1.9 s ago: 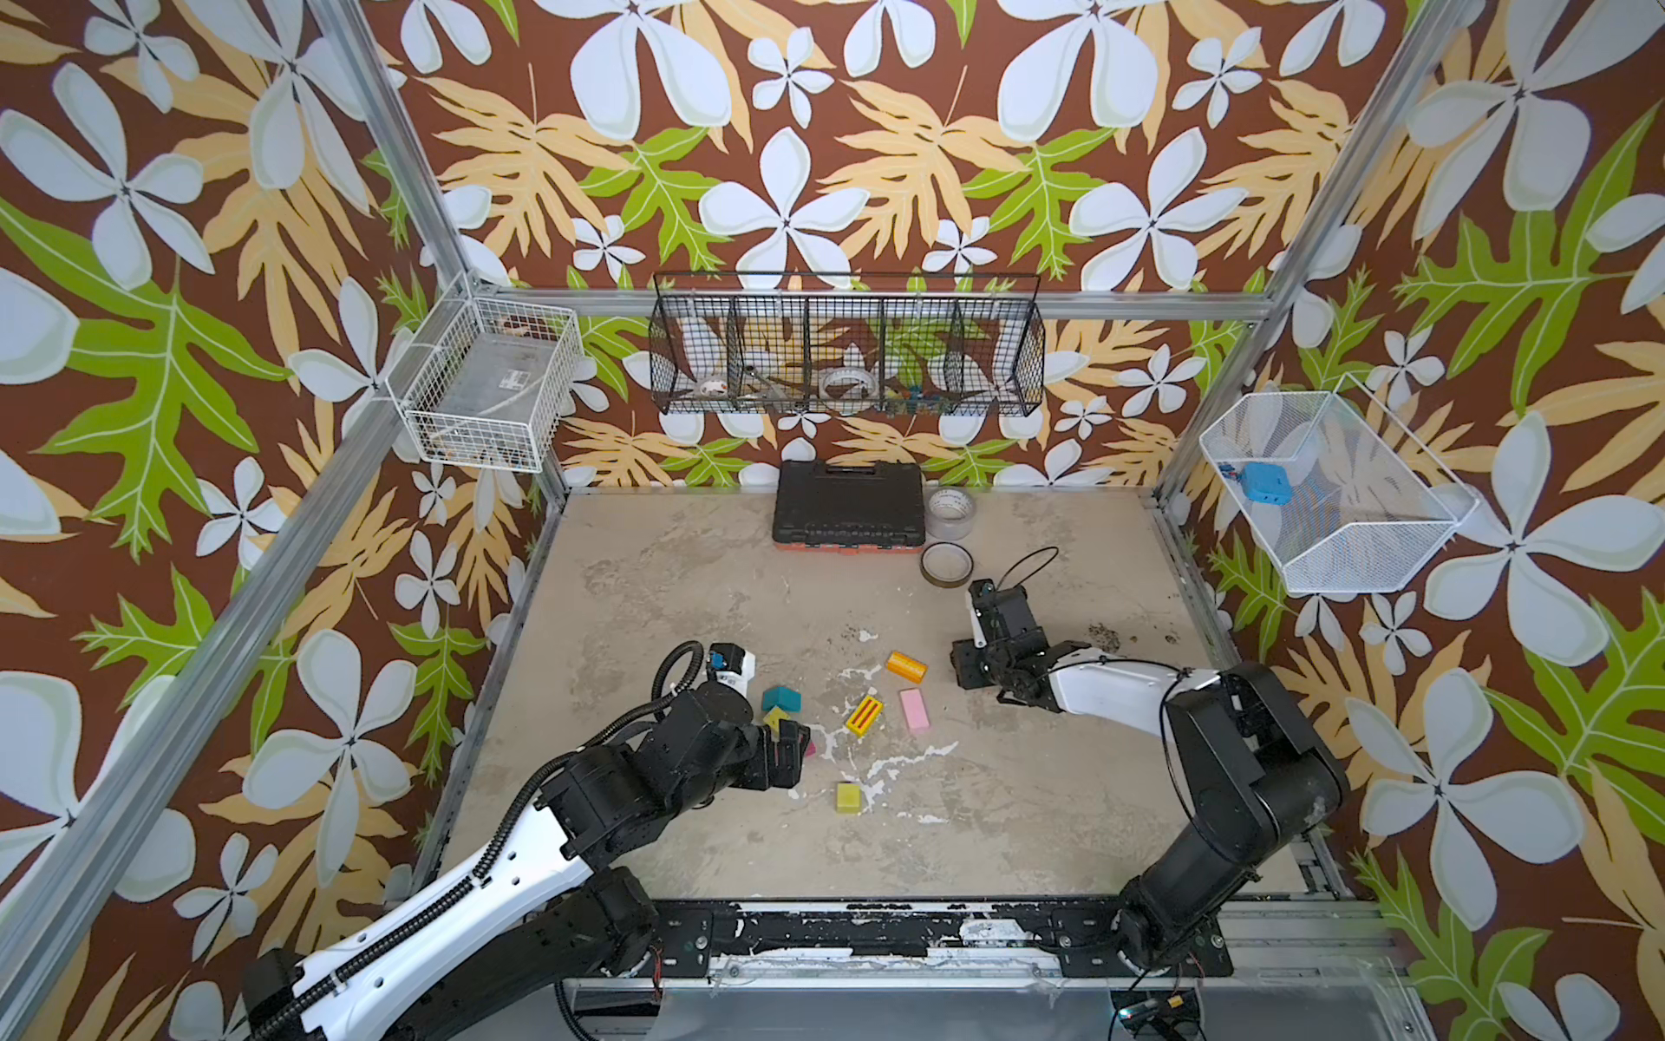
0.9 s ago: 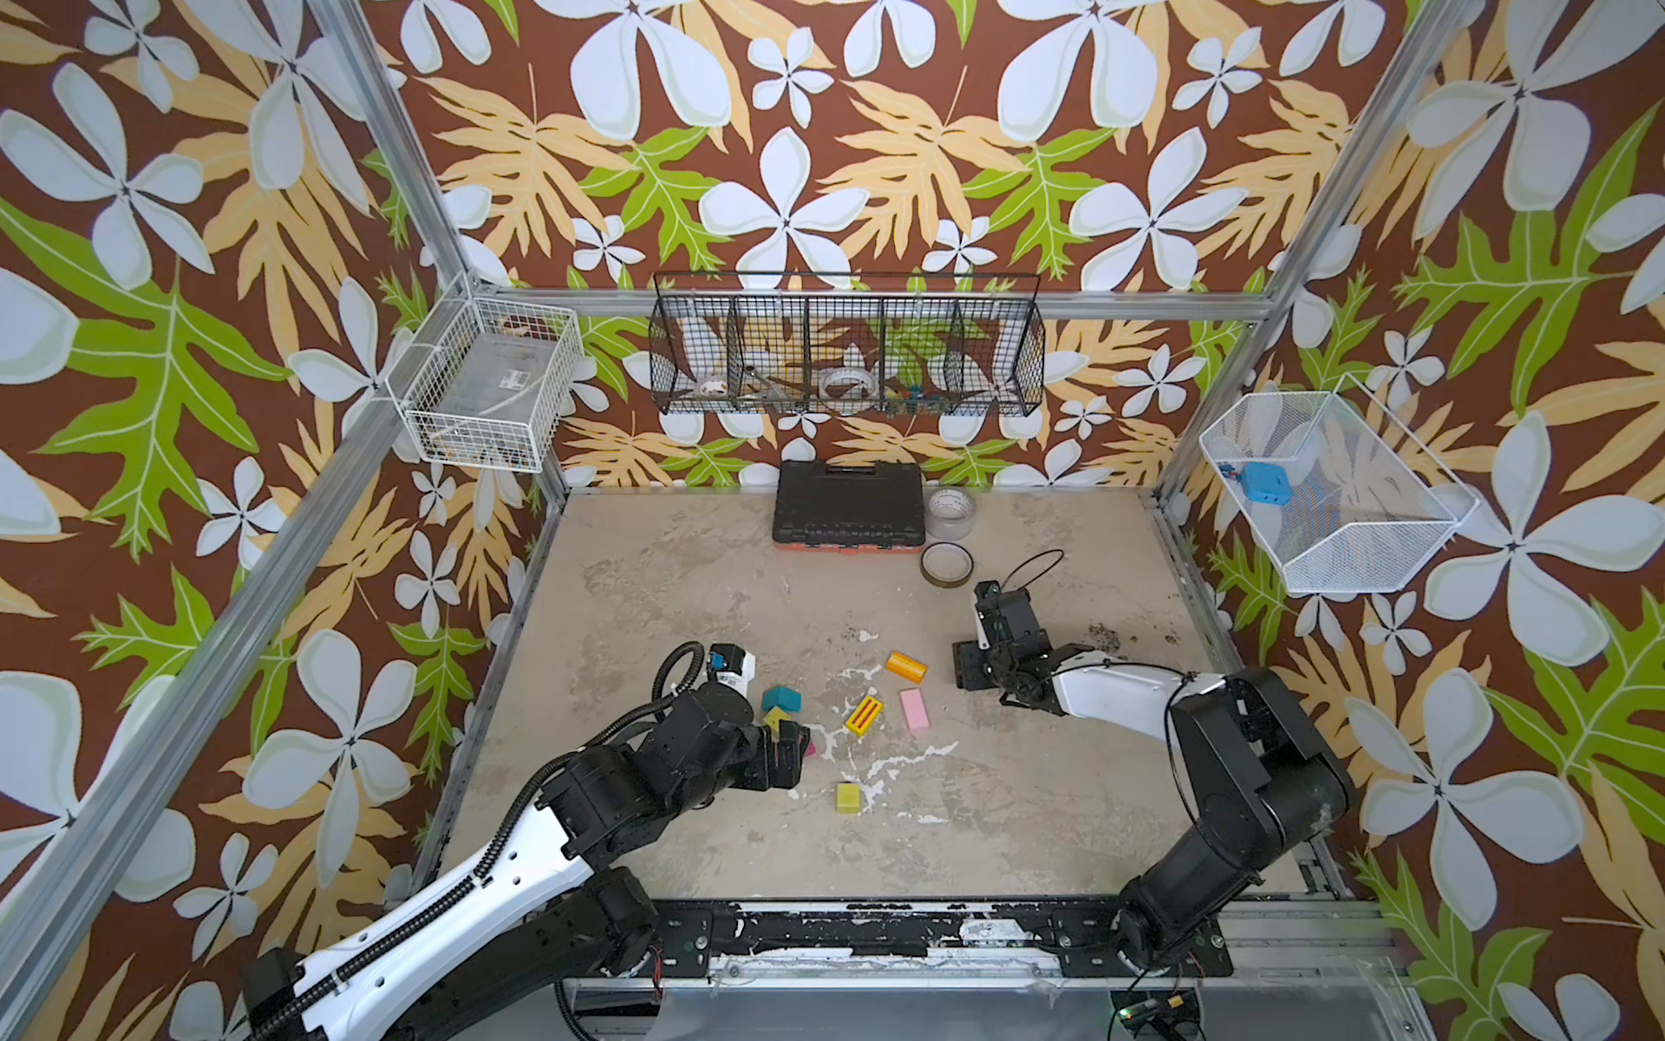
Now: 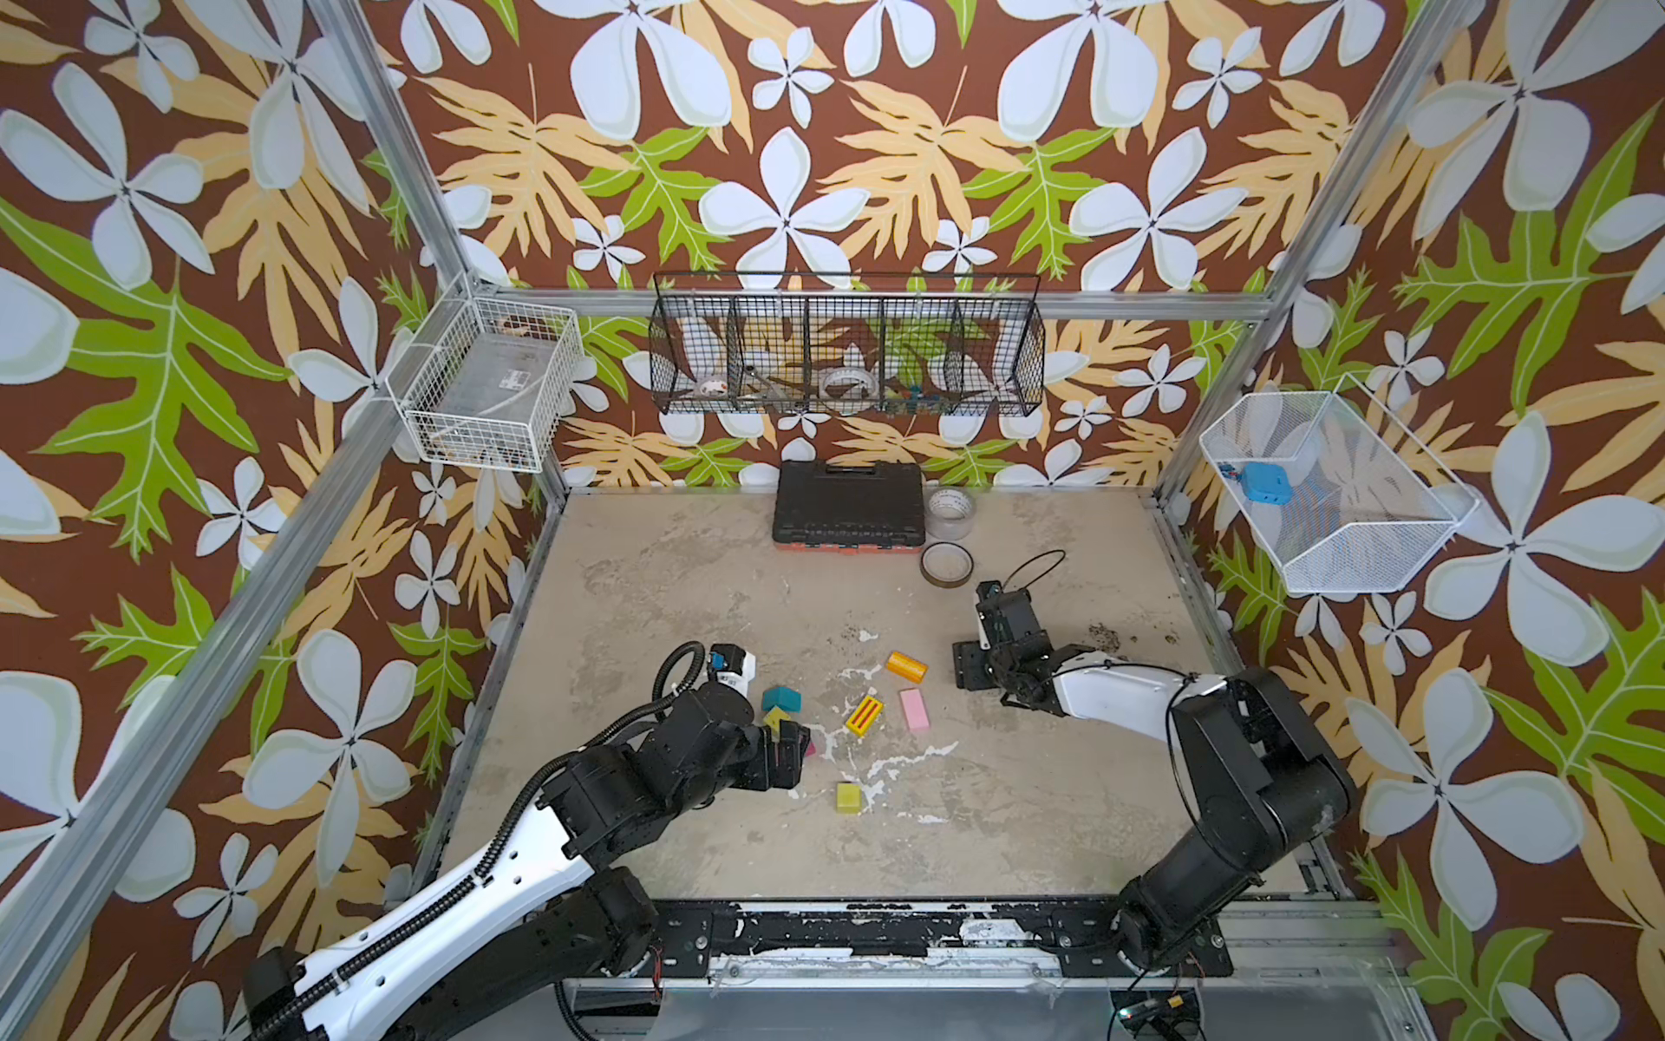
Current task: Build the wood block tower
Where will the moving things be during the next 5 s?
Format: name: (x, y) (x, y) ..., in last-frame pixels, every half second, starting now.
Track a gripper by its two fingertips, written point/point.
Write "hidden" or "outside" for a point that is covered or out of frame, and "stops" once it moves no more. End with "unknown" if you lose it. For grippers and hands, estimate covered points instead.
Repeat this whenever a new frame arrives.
robot's right gripper: (956, 659)/(999, 655) (958, 664)/(1014, 657) (965, 672)/(1023, 660) (908, 713)/(958, 688) (845, 734)/(889, 705) (849, 726)/(893, 699) (842, 730)/(882, 701) stops

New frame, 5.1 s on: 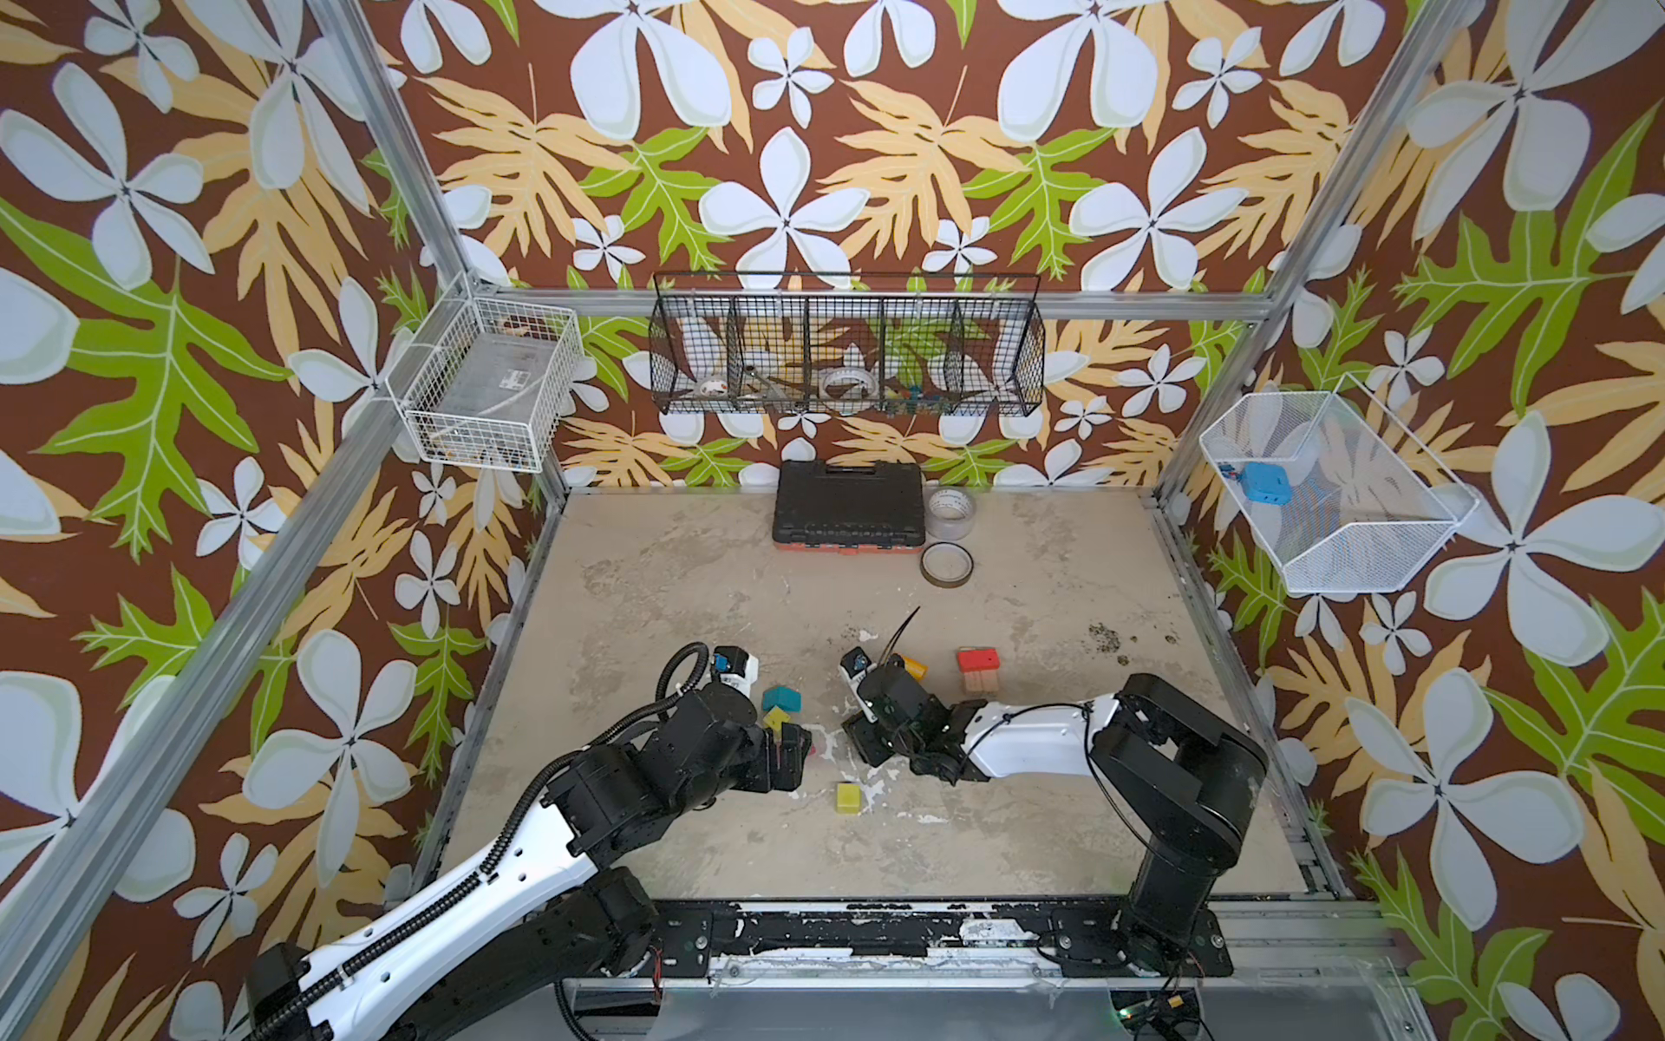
robot's right gripper: (848, 727)/(877, 706) (865, 726)/(895, 706) (947, 696)/(984, 685) (983, 680)/(1020, 677) (968, 675)/(1004, 672) stops

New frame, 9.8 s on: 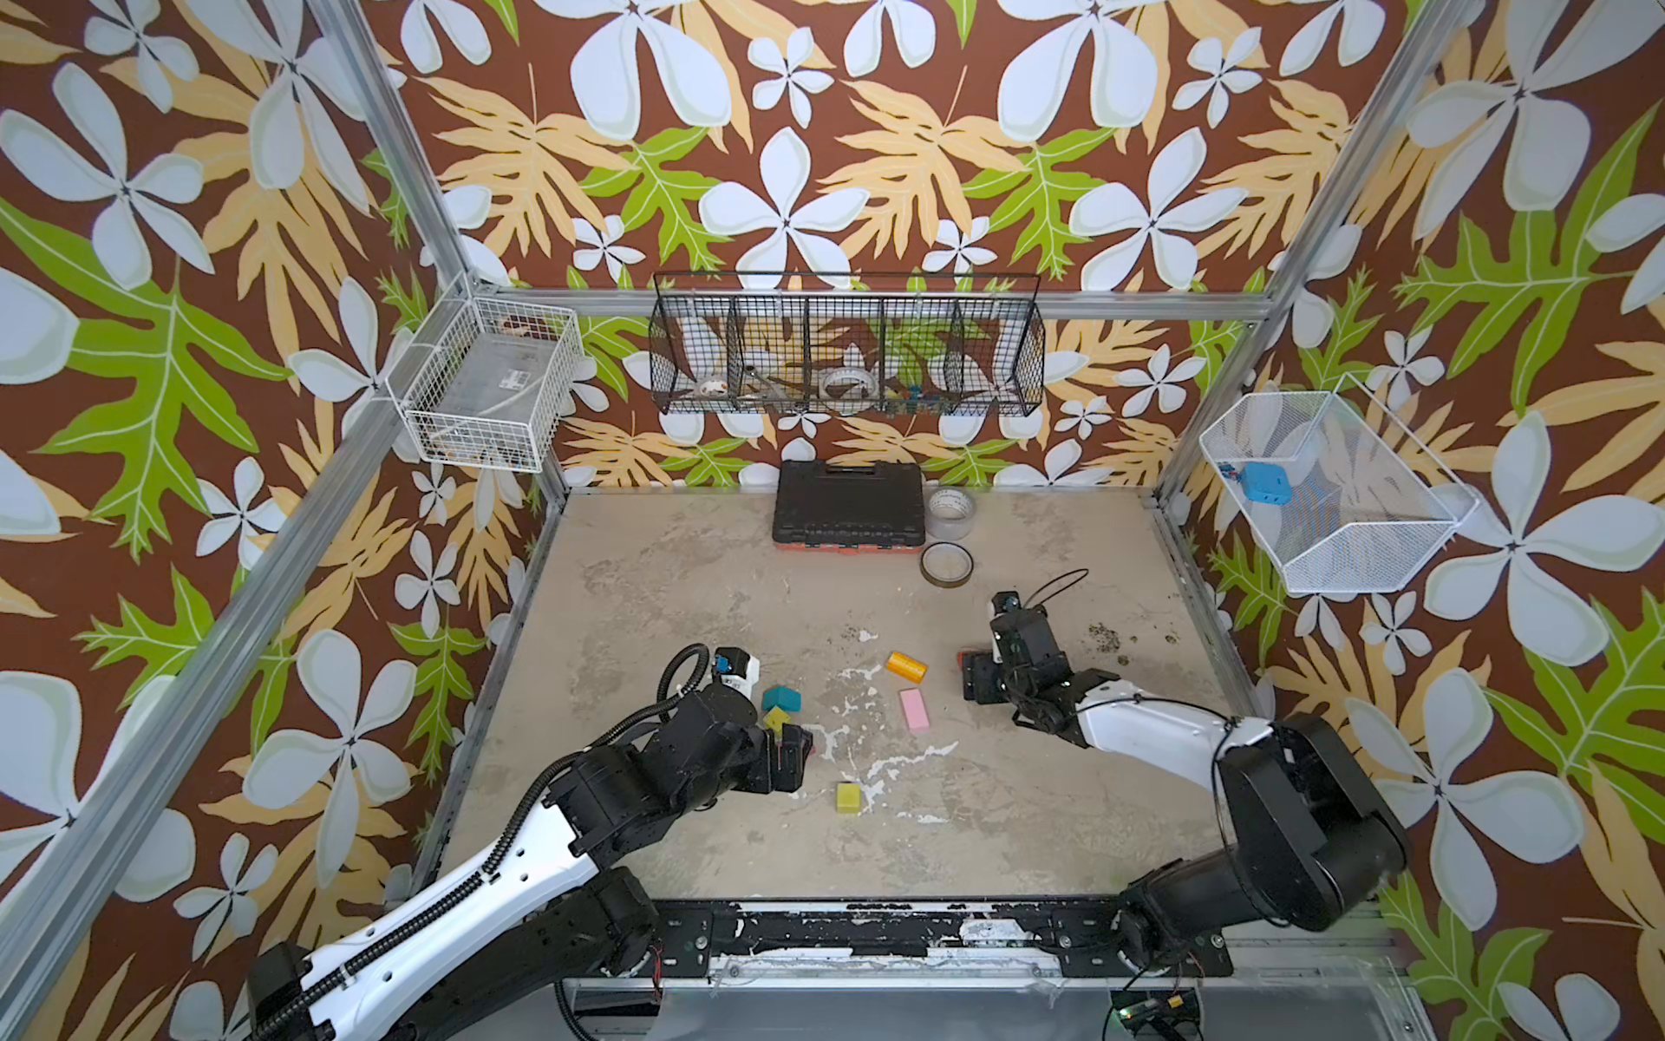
robot's right gripper: (963, 666)/(1011, 663) (961, 687)/(1003, 683) (892, 703)/(927, 693) (892, 702)/(925, 691) (897, 712)/(926, 703) (909, 712)/(924, 708) (934, 683)/(949, 679) (996, 667)/(1012, 666) (989, 662)/(1004, 661) stops

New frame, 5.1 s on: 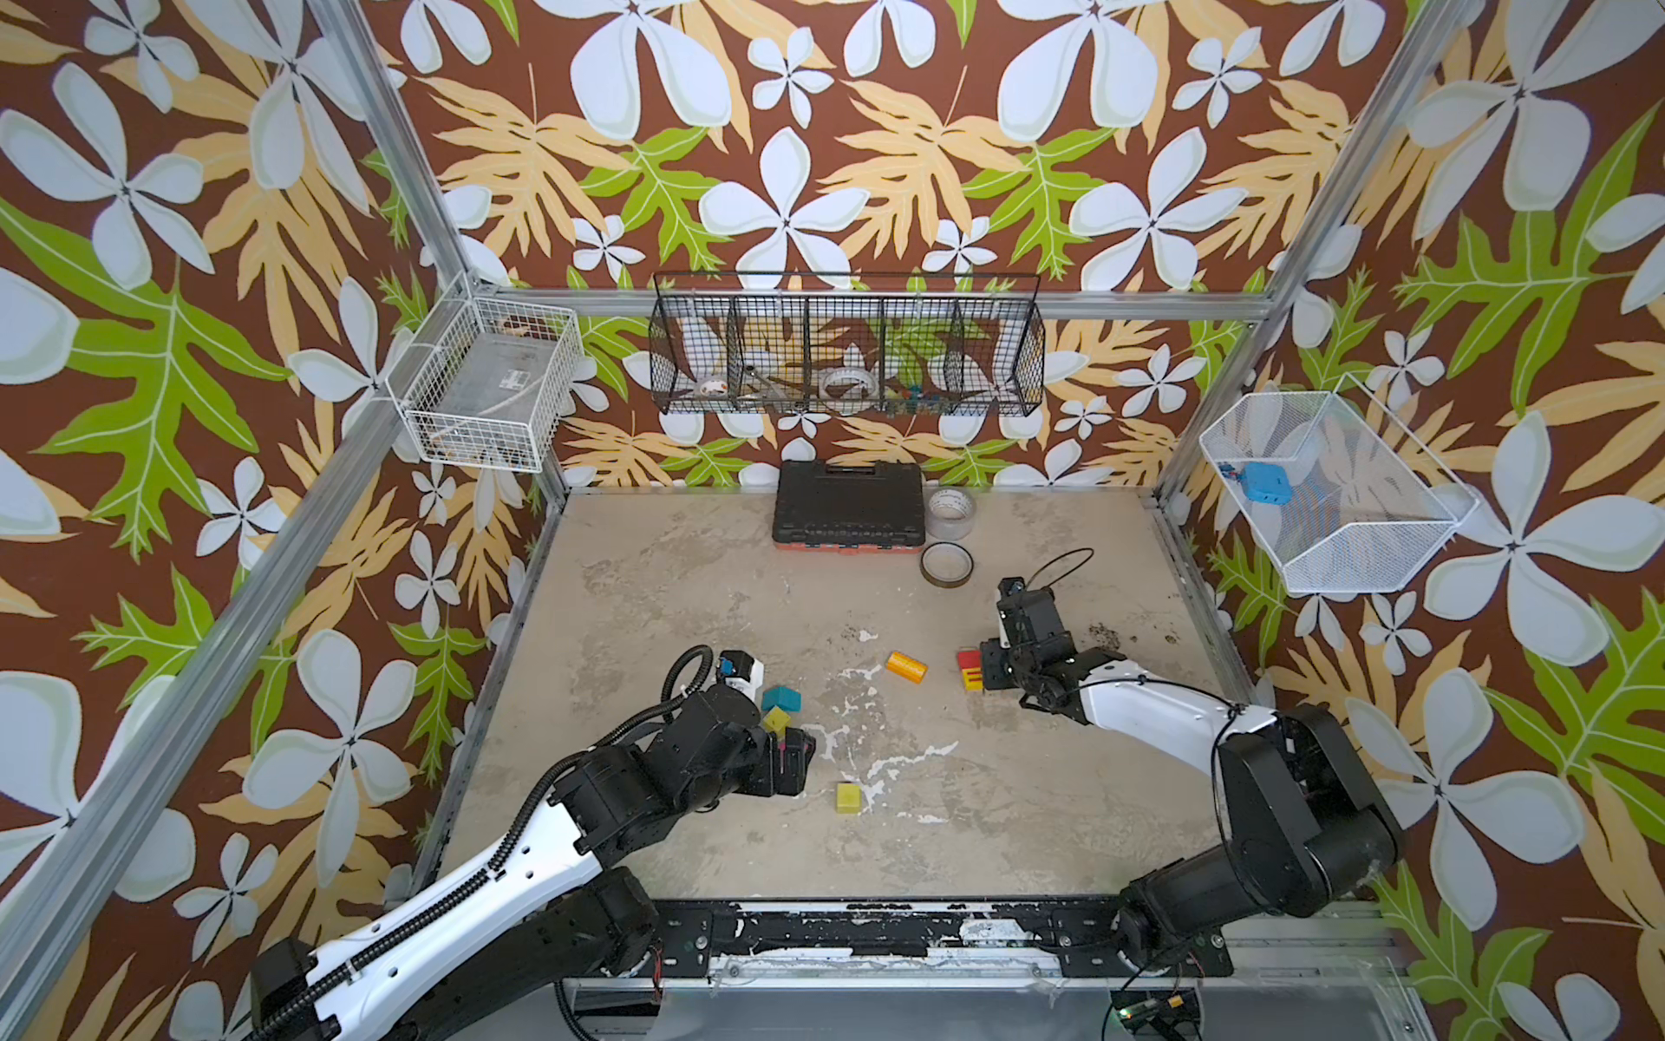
robot's right gripper: (990, 655)/(1005, 653) (988, 652)/(1003, 651) (983, 656)/(1001, 655) (980, 657)/(1003, 655) (979, 658)/(1001, 656) (980, 659)/(1000, 657) (980, 659)/(999, 657) (968, 650)/(1000, 647) (859, 690)/(893, 677) (872, 672)/(914, 657) (879, 672)/(914, 657)

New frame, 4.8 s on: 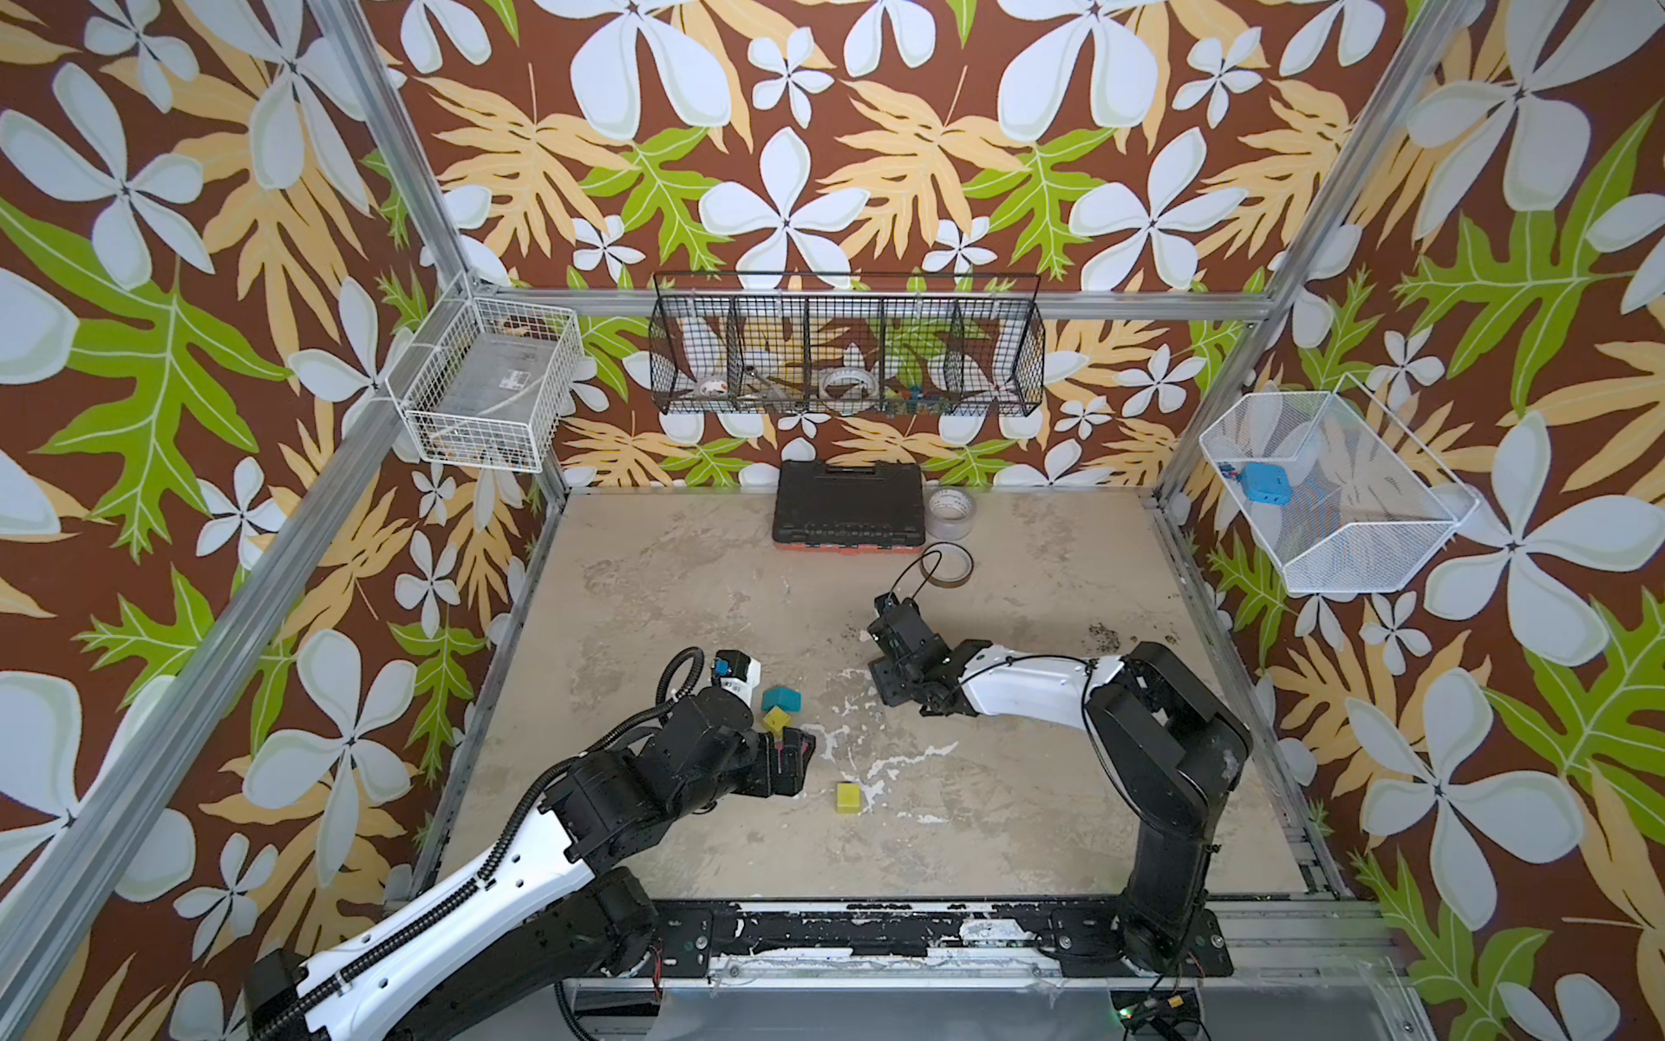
robot's right gripper: (880, 673)/(918, 658) (883, 667)/(911, 655) (888, 671)/(918, 658) (882, 668)/(909, 656) (892, 669)/(908, 662) (917, 661)/(933, 655) (968, 657)/(984, 654) stops

